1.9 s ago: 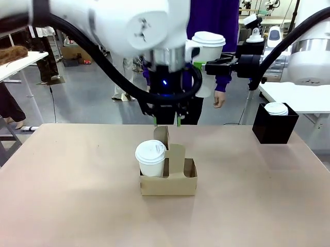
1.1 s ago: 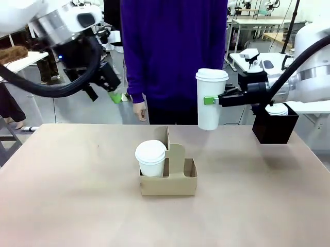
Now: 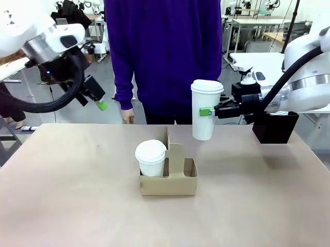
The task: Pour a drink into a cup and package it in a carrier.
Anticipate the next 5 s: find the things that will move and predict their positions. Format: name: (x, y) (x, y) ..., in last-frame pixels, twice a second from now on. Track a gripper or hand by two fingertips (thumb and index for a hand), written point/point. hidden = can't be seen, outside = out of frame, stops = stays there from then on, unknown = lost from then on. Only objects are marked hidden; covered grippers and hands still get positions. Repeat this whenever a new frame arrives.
white lidded paper cup: (205, 109) (193, 123) (190, 134) (187, 144) (188, 153) (189, 161) (190, 164) (190, 166) stops
hand on the left: (132, 122)/(129, 126) (146, 121)/(143, 124) (150, 122)/(146, 125) (152, 122)/(148, 125) (150, 122)/(147, 124) (149, 122)/(145, 124) (147, 122)/(143, 124) (148, 122)/(144, 125) (149, 123)/(145, 125) stops
robot's left gripper: (107, 108)/(90, 103) (88, 123)/(72, 117) (81, 128)/(68, 123) stops
robot's right gripper: (196, 104)/(201, 111) (182, 118)/(188, 127) (178, 125)/(186, 135) (175, 138)/(184, 148) (176, 148)/(186, 158) (177, 157)/(189, 168) (177, 159)/(192, 173) (181, 153)/(196, 167) (192, 145)/(205, 161) (214, 129)/(222, 144) (268, 109)/(262, 121)

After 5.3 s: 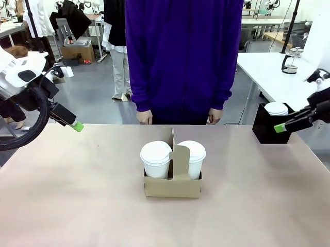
white lidded paper cup: (190, 166) (190, 166) (190, 166) (190, 166) (193, 161) (215, 98) (244, 71) (268, 68) (285, 66) (289, 65) (293, 65)
white lidded paper cup: (157, 167) (157, 167) (157, 167) (157, 167) (161, 158) (202, 100) (254, 74) (283, 68) hidden hidden hidden
brown cardboard cup carrier: (173, 170) (173, 170) (173, 170) (173, 170) (175, 164) (207, 104) (247, 76) (277, 69) (293, 66) (295, 66) (298, 66)
hand on the left: (151, 123)/(147, 126) (155, 122)/(152, 125) (167, 112)/(166, 117) (178, 136)/(170, 143) (185, 134)/(179, 137) (217, 73)/(212, 78) (257, 52)/(255, 56) (286, 47)/(284, 51) (301, 48)/(302, 52) (272, 67)/(272, 71) (243, 87)/(241, 91)
hand on the right: (210, 121)/(209, 124) (216, 121)/(217, 125) (225, 122)/(225, 125) (219, 115)/(217, 118) (195, 101)/(194, 104) outside outside outside outside outside outside
robot's right gripper: (288, 119)/(276, 129) (290, 126)/(277, 133) (290, 123)/(277, 131) stops

